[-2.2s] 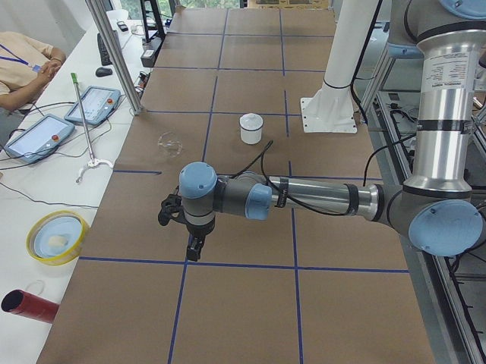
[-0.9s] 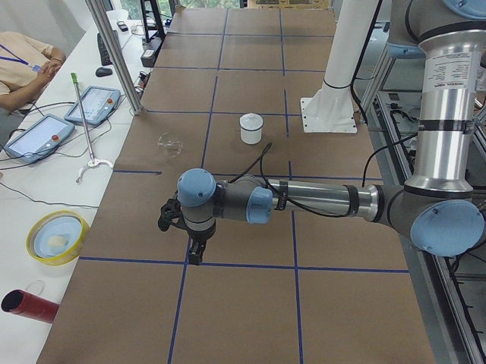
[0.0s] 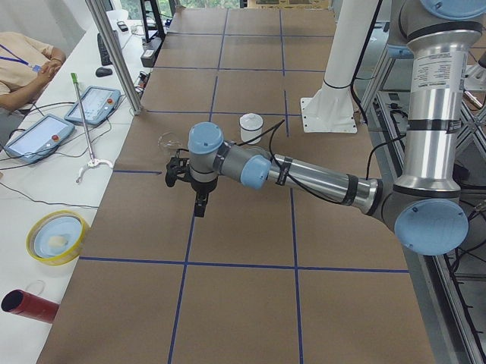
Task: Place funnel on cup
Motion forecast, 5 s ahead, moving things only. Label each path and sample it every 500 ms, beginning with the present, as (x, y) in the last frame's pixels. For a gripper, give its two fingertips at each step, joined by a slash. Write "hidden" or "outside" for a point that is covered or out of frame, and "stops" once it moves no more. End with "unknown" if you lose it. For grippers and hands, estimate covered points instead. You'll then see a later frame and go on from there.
white round lid: (251, 121) (251, 121) (251, 121) (251, 121) (251, 121) (251, 121) (251, 121) (251, 122) (249, 126) (247, 135) (244, 156)
robot's left gripper: (200, 217)/(205, 193) (213, 171)/(213, 151) (230, 138)/(228, 122) (248, 124)/(244, 111) (253, 122)/(249, 111) (253, 122)/(250, 113) (252, 122)/(250, 114) (252, 118)/(250, 113) (247, 112)/(245, 107) (250, 135)/(248, 129) (245, 158)/(244, 152)

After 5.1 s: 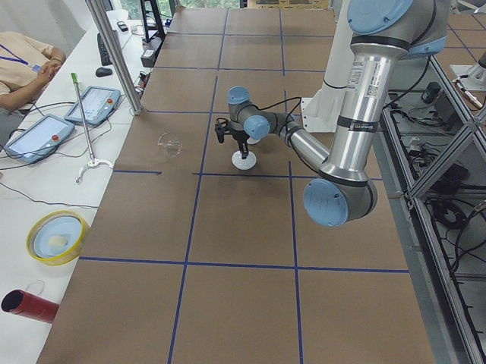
white round lid: (244, 159) (248, 160) (252, 161) stops
clear funnel: (170, 144) (170, 144) (170, 144) (170, 144) (170, 144) (170, 144) (170, 144) (170, 144) (170, 144) (171, 136) (172, 126)
robot's left gripper: (245, 159)/(243, 154) (252, 161)/(250, 156) (254, 161)/(250, 148) (221, 157)/(212, 141) (191, 151)/(179, 135) (181, 148)/(169, 131) (172, 144)/(159, 128) (168, 143)/(154, 129) (169, 144)/(156, 131) (165, 143)/(156, 135) (160, 133)/(159, 132)

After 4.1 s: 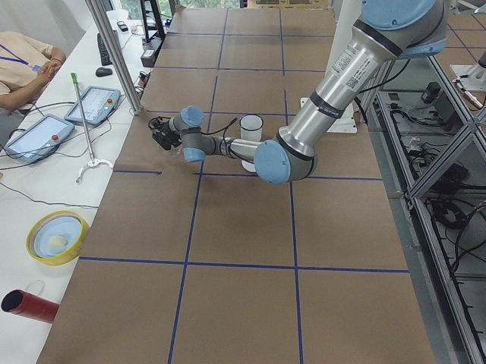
clear funnel: (170, 144) (171, 134) (172, 125) (175, 116) (204, 114) (232, 112) (254, 111) (255, 115) (255, 118) stops
robot's left gripper: (168, 144)/(156, 131) (164, 143)/(156, 135) (160, 130)/(159, 129) (170, 103)/(170, 102) (210, 98)/(209, 97) (241, 107)/(241, 106) (242, 109)/(242, 109) (244, 113)/(244, 113) (246, 116)/(245, 116) (245, 117)/(243, 116) (243, 111)/(231, 103)

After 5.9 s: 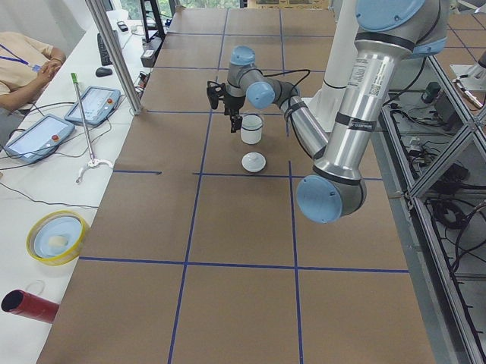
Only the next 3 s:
robot's left gripper: (234, 136)/(228, 120) (225, 170)/(226, 151) (218, 217)/(223, 195) (217, 265)/(224, 237) (221, 265)/(227, 236) (219, 262)/(226, 234) (218, 262)/(225, 233)

